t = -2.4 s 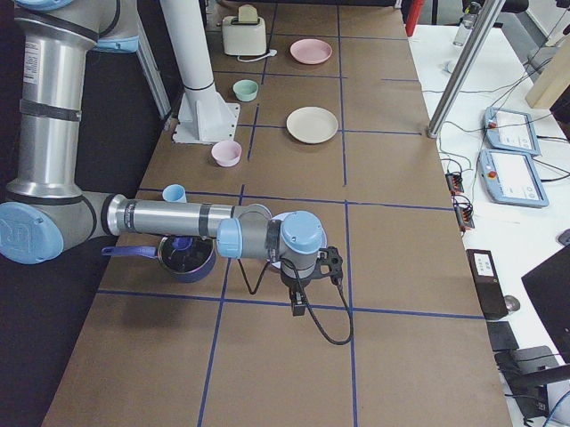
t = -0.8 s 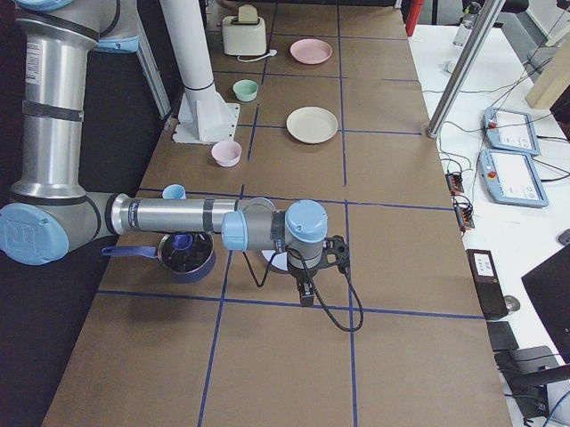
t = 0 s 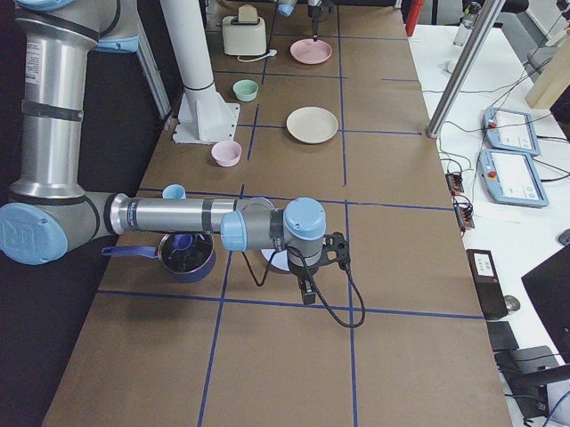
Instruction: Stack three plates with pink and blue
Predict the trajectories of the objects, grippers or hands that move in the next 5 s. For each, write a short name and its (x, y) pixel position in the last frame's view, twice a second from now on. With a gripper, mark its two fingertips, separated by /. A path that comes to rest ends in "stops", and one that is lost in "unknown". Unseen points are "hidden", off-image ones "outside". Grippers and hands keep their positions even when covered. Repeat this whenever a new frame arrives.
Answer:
pink plate: (311, 52) (311, 52) (318, 56) (327, 61) (323, 95) (319, 108) (316, 115) (313, 122) stops
left gripper: (309, 303)/(308, 298) (308, 304)/(307, 299) (308, 305)/(307, 299) (307, 305)/(306, 300) (307, 305)/(306, 300) (307, 304)/(306, 299) (307, 303)/(306, 298) (307, 302)/(306, 297) (300, 299)/(300, 293) (290, 295)/(291, 289) (283, 292)/(284, 285)
right gripper: (315, 42)/(315, 39) (315, 43)/(315, 40) (318, 47)/(318, 44) (322, 52)/(322, 49) (317, 82)/(317, 79) (317, 77)/(317, 75) (318, 64)/(318, 61) (319, 51)/(319, 47) outside outside outside

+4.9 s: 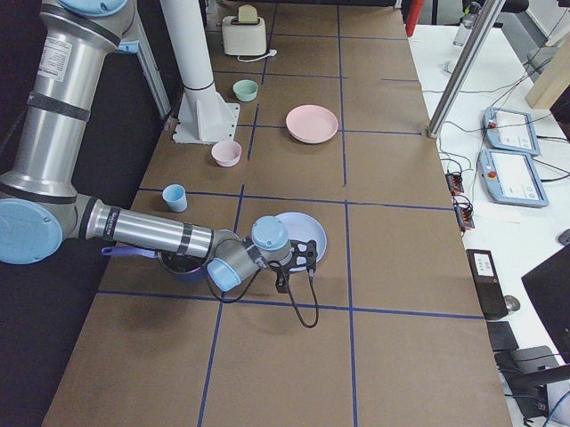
blue plate: (294, 242) (294, 242) (294, 242) (304, 213) (317, 175) (325, 144) (320, 135) (314, 125) stops
left gripper: (282, 293)/(283, 286) (285, 291)/(285, 284) (286, 285)/(286, 279) (297, 250)/(297, 245) (311, 206)/(311, 203) (320, 170)/(320, 167) (312, 156)/(312, 153) (305, 142)/(305, 138) (317, 165)/(317, 161) (337, 203)/(338, 199) (337, 239)/(338, 234)

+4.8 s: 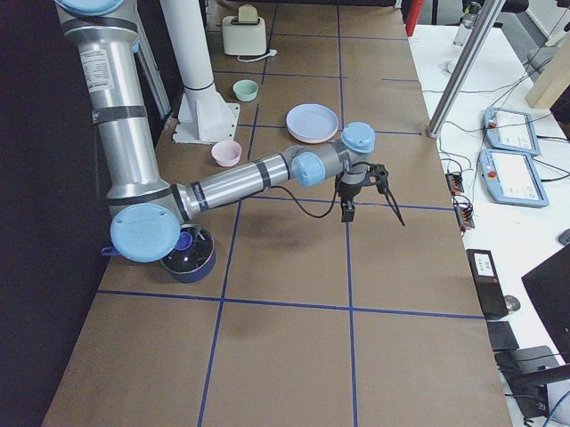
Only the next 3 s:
left gripper: (347, 222)/(348, 218) (326, 257)/(327, 252) (304, 291)/(305, 286) (293, 308)/(294, 303) stops

